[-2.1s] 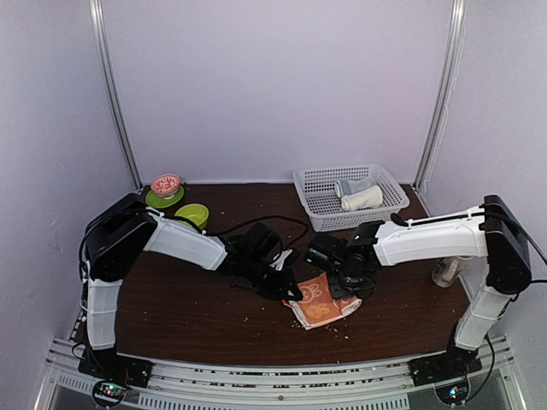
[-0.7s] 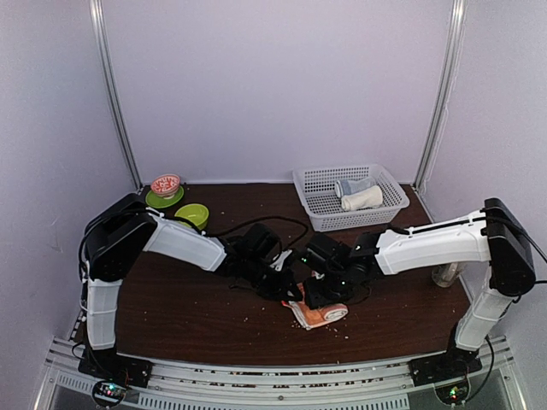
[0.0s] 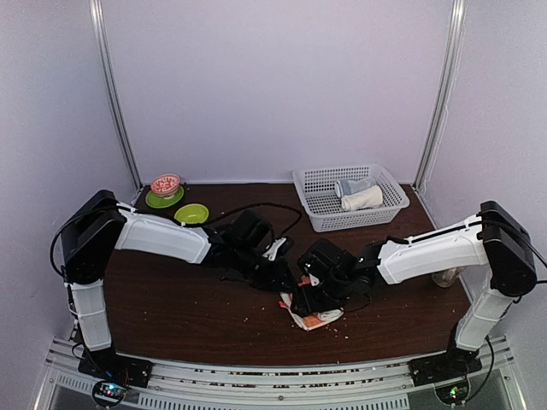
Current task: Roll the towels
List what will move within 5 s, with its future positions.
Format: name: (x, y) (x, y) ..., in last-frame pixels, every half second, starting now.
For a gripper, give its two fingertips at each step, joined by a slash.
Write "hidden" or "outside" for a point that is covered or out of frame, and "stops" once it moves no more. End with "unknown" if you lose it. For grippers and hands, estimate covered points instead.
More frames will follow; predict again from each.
robot's left gripper: (295, 290)/(298, 290) (312, 285)/(314, 284) (315, 288)/(317, 287) (315, 286)/(317, 285) (314, 286)/(316, 285) (312, 289)/(314, 288) (310, 294)/(312, 293) (310, 294)/(312, 293) (300, 293)/(303, 292) (304, 289)/(307, 288) (310, 287)/(312, 286)
robot's right gripper: (292, 310)/(315, 306) (291, 308)/(316, 304) (293, 306)/(318, 302) (298, 307)/(322, 300) (325, 291)/(349, 288) (331, 310)/(355, 302) (323, 285)/(346, 285) (325, 296)/(330, 296) (329, 293)/(332, 292) (329, 296)/(332, 295) (323, 300)/(326, 298)

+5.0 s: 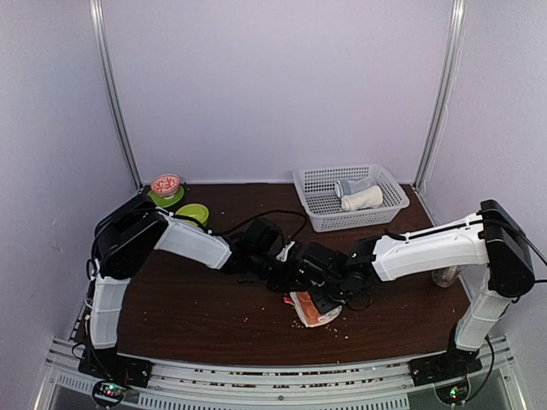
orange patterned towel: (315, 301) (314, 301) (314, 300) (311, 300) (306, 300) (302, 301) (299, 302) (296, 302) (293, 304) (289, 306) (288, 306)
robot's left gripper: (310, 288)/(312, 287) (310, 288)/(312, 287) (311, 288)/(313, 286) (305, 291)/(312, 287) (295, 291)/(302, 288) (287, 293)/(294, 291) (280, 299)/(283, 298) (280, 301)/(281, 301) (279, 302)/(279, 302) (271, 305)/(274, 304) (266, 291)/(268, 290)
robot's right gripper: (320, 301)/(326, 298) (313, 290)/(331, 285) (333, 293)/(350, 294) (322, 293)/(340, 294) (316, 291)/(335, 292) (315, 292)/(333, 292) (312, 292)/(330, 291) (300, 293)/(319, 292) (292, 298)/(311, 296) (282, 306)/(301, 304) (281, 307)/(301, 305)

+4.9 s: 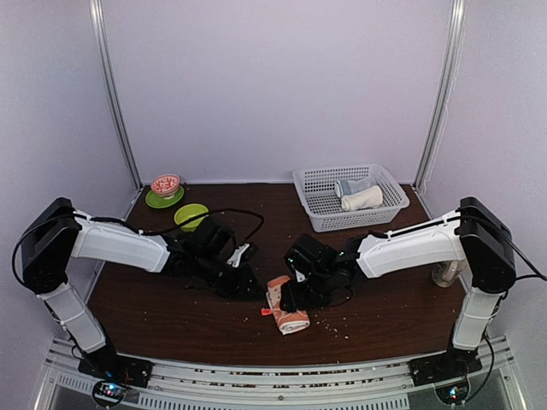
robot's left gripper: (262, 296)/(265, 295) (284, 286)/(286, 285) (287, 291)/(288, 290) (287, 292)/(288, 291) (288, 293)/(289, 293) (288, 293)/(289, 293) (287, 294)/(288, 294) (287, 294)/(288, 294) (287, 294)/(288, 294) (285, 294)/(288, 293) (278, 295)/(285, 292)
robot's right gripper: (281, 307)/(301, 305) (281, 307)/(301, 305) (282, 308)/(303, 303) (286, 325)/(306, 318) (288, 333)/(309, 326) (284, 305)/(301, 300) (288, 325)/(305, 319) (287, 320)/(309, 312) (290, 319)/(307, 313) (290, 313)/(311, 307) (294, 299)/(314, 296)

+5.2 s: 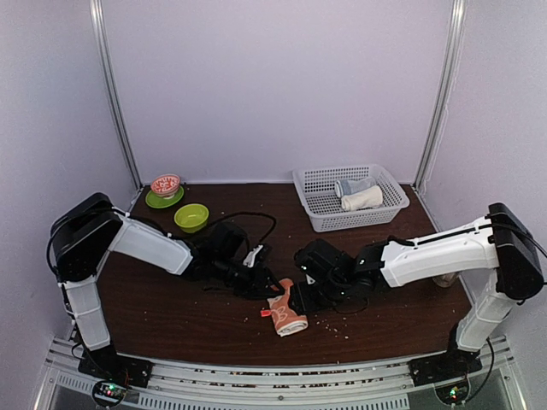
robot's left gripper: (276, 295)/(283, 292) (275, 288)/(283, 285) (280, 279)/(285, 277) (276, 294)/(280, 293) (277, 294)/(280, 294) (277, 295)/(280, 294) (276, 294)/(284, 291) (270, 294)/(279, 290) (268, 291)/(278, 287) (267, 288)/(278, 285) (237, 261)/(256, 262)
robot's right gripper: (290, 304)/(310, 300) (289, 306)/(309, 301) (290, 306)/(309, 302) (287, 297)/(308, 294) (284, 307)/(304, 307) (286, 308)/(309, 307) (281, 304)/(307, 302) (288, 307)/(310, 305) (290, 304)/(314, 303) (287, 307)/(311, 304) (299, 278)/(325, 275)

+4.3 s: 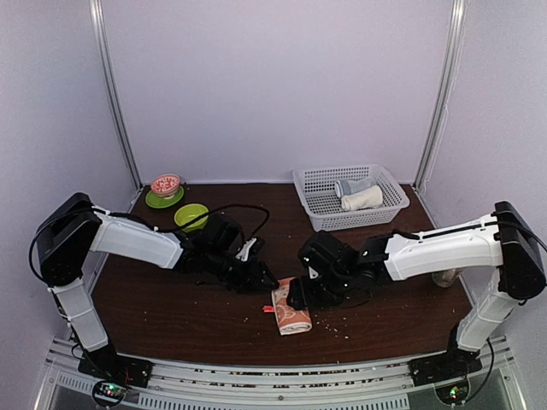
robot's left gripper: (267, 289)/(278, 286) (254, 276)/(266, 275) (179, 235)/(210, 236) (147, 222)/(178, 217) (145, 223)/(175, 222) (151, 228)/(180, 229) (157, 231)/(184, 233) (159, 233)/(186, 235) stops
robot's right gripper: (288, 302)/(312, 300) (291, 305)/(315, 301) (330, 244)/(360, 239) (338, 227)/(373, 232) (316, 246)/(349, 249) (288, 271)/(321, 270) (282, 297)/(314, 293) (282, 304)/(314, 300) (279, 306)/(311, 302) (277, 301)/(309, 298) (280, 304)/(312, 301)

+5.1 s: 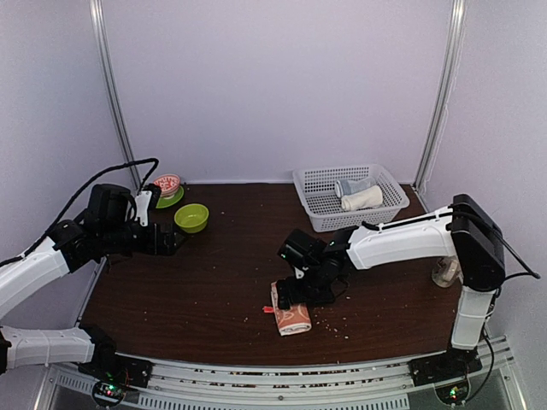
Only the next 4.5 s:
orange patterned towel: (291, 307) (293, 303) (295, 300) (310, 271) (343, 209) (360, 187) (363, 195) (365, 199) stops
robot's left gripper: (161, 234)/(188, 236) (162, 235)/(188, 236) (162, 235)/(188, 237) (164, 240)/(191, 242) (167, 247)/(194, 249) (170, 251)/(197, 253) stops
robot's right gripper: (279, 306)/(310, 303) (276, 311)/(301, 308) (284, 313)/(286, 313) (307, 237)/(311, 238) (360, 170)/(362, 173) (366, 180)/(367, 183) (367, 191)/(369, 194) (368, 196)/(370, 199) (369, 201)/(371, 204) (368, 202)/(370, 205)

